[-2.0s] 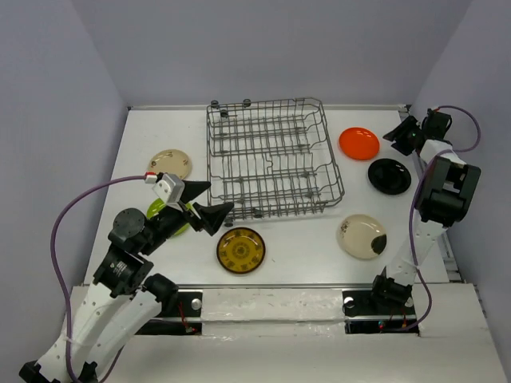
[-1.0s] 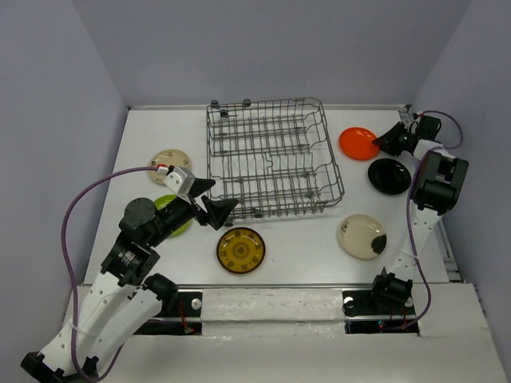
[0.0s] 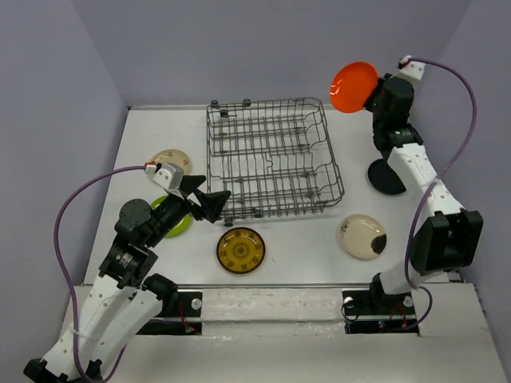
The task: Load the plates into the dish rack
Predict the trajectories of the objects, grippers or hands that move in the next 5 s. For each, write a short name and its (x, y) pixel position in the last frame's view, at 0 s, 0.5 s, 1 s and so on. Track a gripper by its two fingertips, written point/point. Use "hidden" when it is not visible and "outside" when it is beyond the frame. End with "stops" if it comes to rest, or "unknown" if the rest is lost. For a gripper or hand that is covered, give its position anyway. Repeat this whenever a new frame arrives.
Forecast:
orange plate: (354, 87) hidden (317, 129) (312, 144) stops
black plate: (390, 176) (390, 176) (390, 176) (390, 176) (390, 176) (390, 176) (390, 176) (387, 173) (386, 134) (311, 110) (296, 135)
robot's left gripper: (206, 176)/(230, 190) (193, 176)/(219, 184) stops
robot's right gripper: (379, 90)/(379, 90) (335, 117)/(335, 117) (325, 129)/(325, 129) (317, 137)/(317, 137) (304, 139)/(319, 135) (379, 148)/(379, 148) (398, 189)/(404, 203) (391, 188)/(391, 189) (397, 152)/(397, 152) (331, 111)/(331, 111) (310, 133)/(310, 133)

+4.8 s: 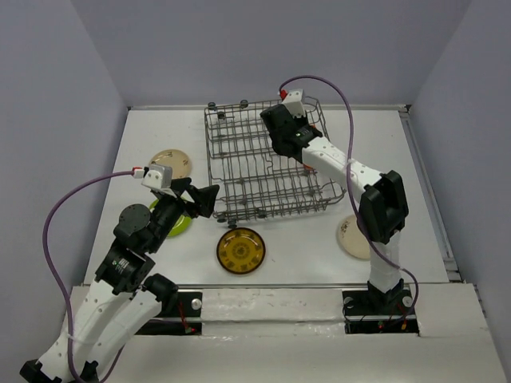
black plate: (297, 132) (295, 142) (295, 147) hidden (295, 148) stops
yellow patterned plate with brown rim: (241, 251) (241, 251) (241, 251) (241, 251) (241, 251) (241, 251) (242, 251) (236, 244) hidden (280, 144) (279, 145)
robot's left gripper: (191, 178)/(218, 184) (191, 178)/(218, 184) (191, 178)/(218, 185) (191, 178)/(218, 184) (190, 177)/(217, 183) (188, 176)/(215, 180) (188, 176)/(215, 179) (185, 175)/(212, 179) (176, 176)/(204, 177) (178, 178)/(206, 179) (179, 178)/(207, 180)
robot's right gripper: (311, 131)/(311, 131) (307, 145)/(307, 145) (300, 148)/(304, 148) (290, 150)/(306, 149) (285, 210)/(287, 210) (265, 252)/(274, 255) (258, 251)/(259, 252) (258, 239)/(258, 239) (291, 141)/(291, 141) (291, 133)/(291, 133) (290, 141)/(290, 141)

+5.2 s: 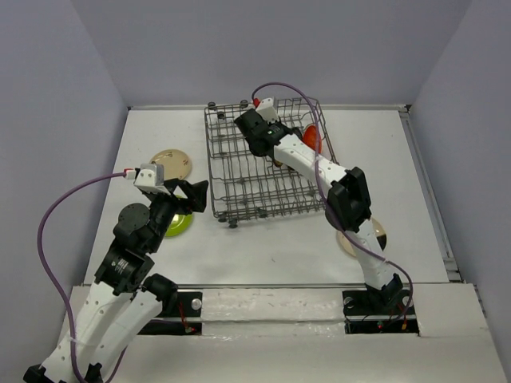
beige plate with small motifs: (170, 167) (170, 167) (170, 167) (170, 167) (170, 167) (170, 167) (170, 166) (170, 156) (173, 134) (229, 156) (236, 152)
robot's left gripper: (179, 178)/(207, 180) (180, 178)/(208, 180) (182, 178)/(210, 180) (180, 178)/(207, 174) (152, 184)/(166, 168) (138, 184)/(150, 166) (145, 177)/(153, 164) (153, 167)/(153, 167) (154, 131)/(154, 131) (201, 153)/(201, 153) (192, 164)/(215, 168)
robot's right gripper: (288, 139)/(288, 139) (285, 145)/(289, 144) (281, 139)/(292, 137) (285, 152)/(295, 150) (288, 181)/(295, 178) (286, 185)/(294, 181) (285, 185)/(292, 180) (280, 187)/(287, 182) (256, 185)/(271, 175) (243, 166)/(258, 156) (248, 153)/(248, 153)

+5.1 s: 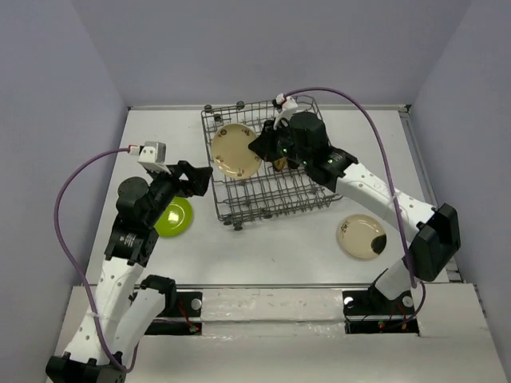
beige plate with small motifs: (237, 152) (265, 144) hidden (270, 152) stops
lime green plate: (169, 215) (169, 215) (169, 215) (169, 215) (169, 215) (169, 215) (169, 215) (169, 215) (170, 213) (176, 196) (178, 175)
robot's left gripper: (185, 164)/(210, 167) (174, 166)/(201, 167) (176, 167)/(203, 168) (176, 167)/(203, 168) (179, 168)/(206, 168) (167, 171)/(194, 166) (153, 201)/(174, 185) (151, 233)/(166, 212) (149, 239)/(162, 222) (163, 213)/(163, 213) (155, 187)/(156, 186)
robot's right gripper: (251, 143)/(252, 143) (281, 138)/(281, 138) (279, 140)/(279, 140) (272, 147)/(275, 147) (267, 146)/(279, 143) (233, 164)/(244, 159) (243, 187)/(253, 181) (258, 194)/(268, 188) (261, 192)/(270, 186) (256, 197)/(266, 191) (234, 193)/(251, 180)

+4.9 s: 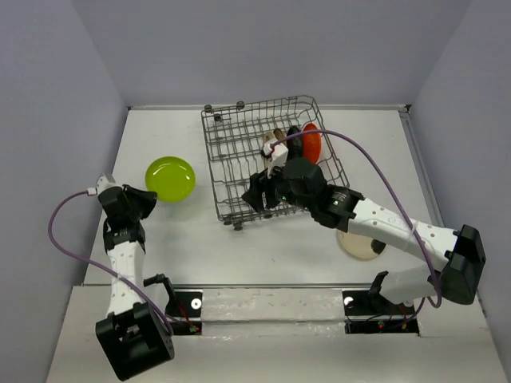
lime green plate: (170, 179) (213, 159) (231, 168) (251, 150) (253, 150) (254, 152) stops
robot's left gripper: (154, 193)/(154, 193) (188, 162)/(189, 162) (205, 166)/(216, 169) (188, 164)/(213, 166) (192, 170)/(218, 174) (189, 171)/(215, 173) (187, 170)/(213, 172) (206, 170)/(228, 173) (303, 212)/(322, 225) (338, 228)/(356, 237) (339, 231)/(351, 236)
robot's right gripper: (242, 196)/(255, 186) (232, 170)/(248, 159) (234, 163)/(234, 163) (256, 144)/(257, 144) (267, 141)/(268, 141) (260, 146)/(261, 146) (254, 150)/(263, 148) (256, 138)/(276, 134) (342, 129)/(359, 130) (366, 137)/(385, 140) (363, 141)/(380, 142)

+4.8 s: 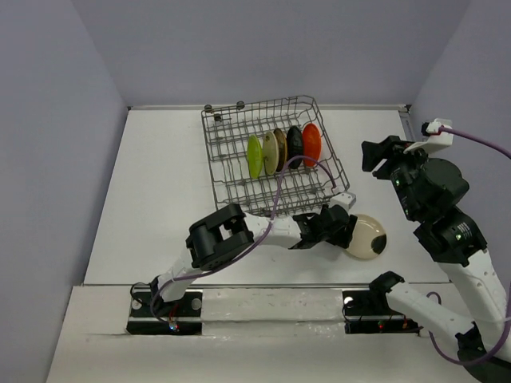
cream plate with dark patch: (362, 237) (362, 244) (331, 240) (292, 211) (278, 205) (245, 155) hidden hidden hidden (238, 160) (238, 160)
robot's left gripper: (336, 231)/(353, 238) (351, 231)/(351, 231) (315, 220)/(315, 220) (265, 191)/(265, 191) (252, 189)/(255, 191) (182, 167)/(215, 170) (167, 169)/(198, 168) stops
robot's right gripper: (365, 140)/(383, 142) (358, 142)/(376, 143) (329, 161)/(347, 156) (293, 189)/(306, 176) (286, 200)/(286, 200) (256, 152)/(257, 152) (250, 141)/(250, 141) (245, 146)/(245, 146) (240, 158)/(244, 157) (228, 162)/(251, 158) (273, 151)/(302, 145)

